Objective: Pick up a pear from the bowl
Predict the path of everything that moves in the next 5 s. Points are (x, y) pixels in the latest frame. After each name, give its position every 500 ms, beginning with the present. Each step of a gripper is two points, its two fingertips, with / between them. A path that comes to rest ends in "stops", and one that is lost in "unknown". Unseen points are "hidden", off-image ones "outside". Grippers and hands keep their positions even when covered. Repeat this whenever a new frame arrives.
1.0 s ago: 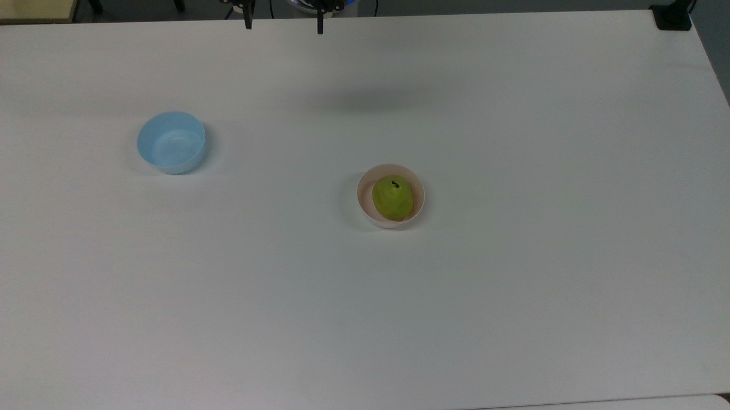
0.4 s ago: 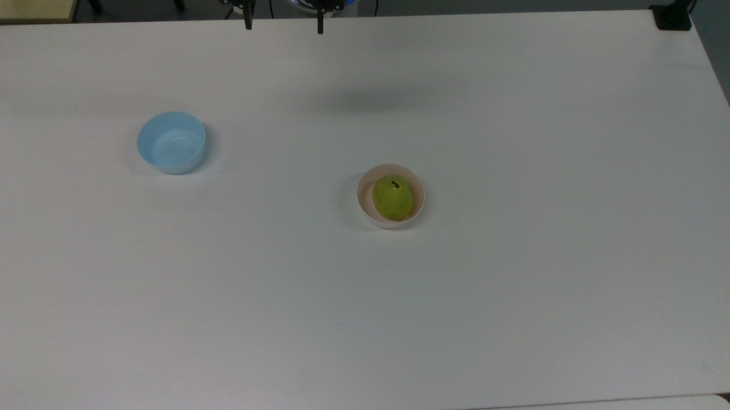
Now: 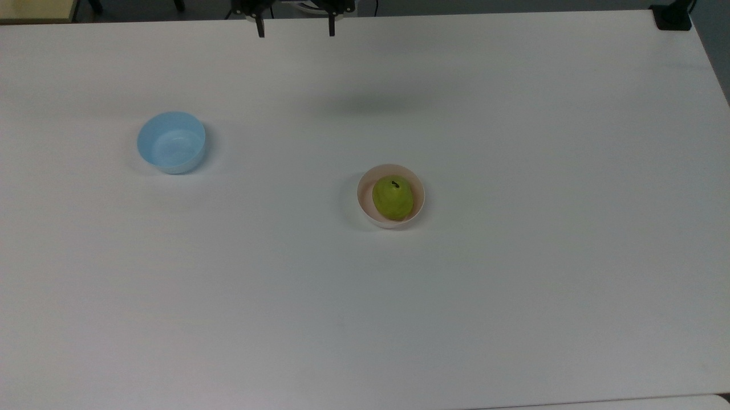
green pear: (392, 198) (392, 198) (392, 198) (392, 198) (392, 198) (392, 198) (393, 198) (396, 198) (383, 180) (340, 177) (274, 183)
black robot gripper: (261, 36)/(332, 35) (304, 89)/(368, 79) (332, 128)/(390, 116) (351, 159)/(406, 150) (362, 186)/(413, 178) (365, 194)/(413, 187) (373, 201)/(414, 194) (377, 202)/(415, 195) (363, 182)/(404, 176) (318, 179)/(360, 175) (251, 183)/(295, 183)

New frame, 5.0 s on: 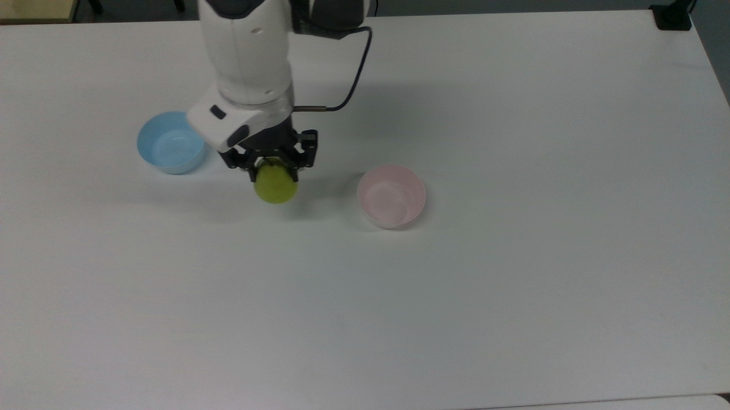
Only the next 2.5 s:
green pear: (275, 181) (265, 206) (263, 223) stops
black robot gripper: (252, 181)/(295, 181) (243, 208)/(285, 206) (242, 223)/(283, 222) (236, 217)/(286, 216) (230, 159)/(294, 158) (247, 74)/(316, 73)

